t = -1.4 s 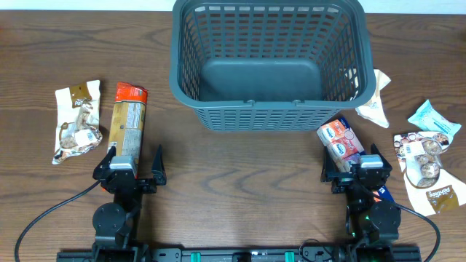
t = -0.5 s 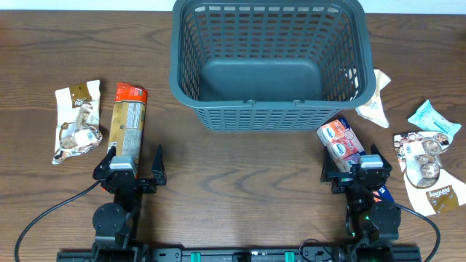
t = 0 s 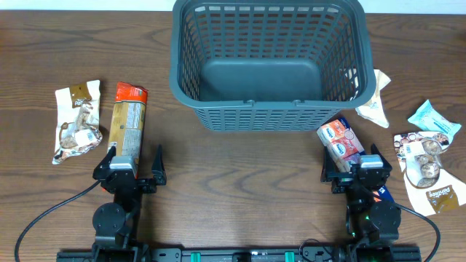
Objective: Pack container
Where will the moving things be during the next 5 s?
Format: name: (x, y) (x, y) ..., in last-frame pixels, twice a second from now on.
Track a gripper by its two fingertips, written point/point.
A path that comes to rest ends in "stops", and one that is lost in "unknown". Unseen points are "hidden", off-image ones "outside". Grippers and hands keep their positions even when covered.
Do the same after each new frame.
robot's right gripper: (327, 148)/(367, 146) (327, 148)/(367, 146) (340, 154)/(382, 155) (360, 175)/(410, 179) (365, 178)/(413, 164) (363, 172)/(408, 158) (352, 158)/(390, 147) (349, 155)/(382, 144) (345, 160)/(376, 150) (343, 165)/(375, 155) (341, 166)/(372, 156)

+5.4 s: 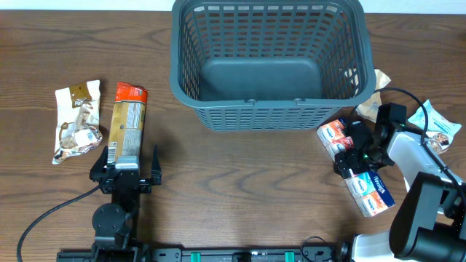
Kleenex tissue multipack: (355, 166) (355, 166) (357, 166) (358, 165) (360, 159) (366, 139) (377, 114) (404, 84) (427, 55) (371, 42) (312, 36)
cream paper pouch: (370, 97) (370, 97) (370, 97) (370, 97) (370, 96) (375, 89) stops
robot's right gripper: (337, 169)/(365, 160) (331, 166)/(361, 159) (338, 168)/(366, 161) (345, 166)/(359, 163) (346, 157)/(360, 155) (353, 136)/(368, 136) (363, 113)/(378, 115) (396, 78)/(413, 83) (427, 44)/(447, 48) (349, 30)/(370, 17) (297, 35)/(309, 16)

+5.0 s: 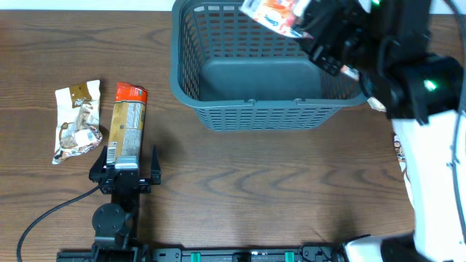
Kleenex tissue multipack: (312, 36) (295, 55) (278, 74) (267, 94) (264, 98) stops
robot's right gripper: (297, 35)/(309, 16) (270, 55)/(276, 38) (270, 88)/(273, 74) (263, 93)/(273, 59) (289, 2)/outside (432, 1)/outside (391, 40)/(431, 42) (368, 81)/(400, 77) (369, 91)/(400, 86) (361, 95)/(389, 90) (365, 92)/(378, 90)

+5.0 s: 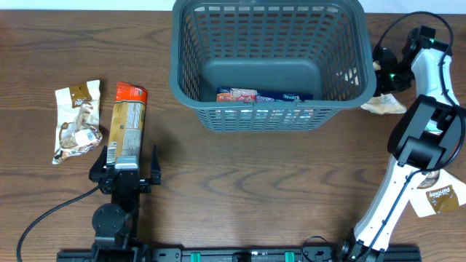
cream paper pouch: (376, 89) (375, 88) (386, 57) (405, 32) (341, 26) (275, 45) (248, 74) (241, 80) stops
robot's right gripper: (365, 92)/(378, 90) (367, 90)/(368, 90) (376, 69)/(376, 69) (426, 11)/(426, 11) (341, 11)/(341, 11) (270, 44)/(270, 44) (253, 69)/(251, 55) (260, 62)/(267, 30) (408, 5)/(461, 2) (460, 79)/outside (419, 128)/(460, 134)

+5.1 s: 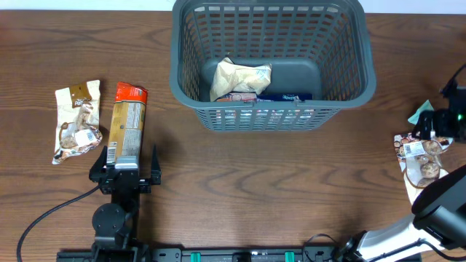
white and brown mushroom bag: (428, 172) (428, 172) (428, 172) (421, 170) (417, 149) (413, 128) (419, 90) (409, 55) (355, 61) (300, 67) (286, 74)
robot's right gripper: (416, 137)/(455, 141) (417, 159)/(452, 158) (405, 166)/(439, 162) (399, 165)/(425, 162) (400, 155)/(407, 156) (396, 137)/(402, 138) (419, 70)/(428, 70) (415, 11)/(426, 8) (306, 34)/(312, 26) (283, 68)/(286, 60) (273, 97)/(280, 74)

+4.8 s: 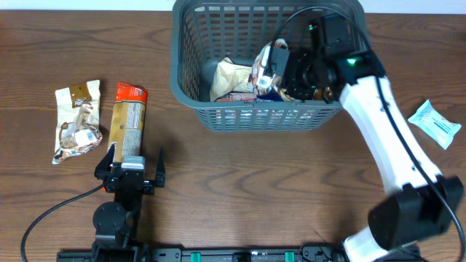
teal wipes packet: (435, 124) (435, 124) (435, 124) (435, 124) (435, 124) (435, 124) (434, 125) (430, 124) (424, 121) (418, 104) (417, 60)
robot's right gripper: (278, 84)/(280, 77) (270, 91)/(282, 54) (327, 27)/outside (423, 50)/outside (440, 106)/outside (432, 119)/outside (423, 133)/(454, 119) (418, 135)/(443, 124) (419, 129)/(427, 127) (405, 112)/(411, 111) (424, 50)/(426, 50)

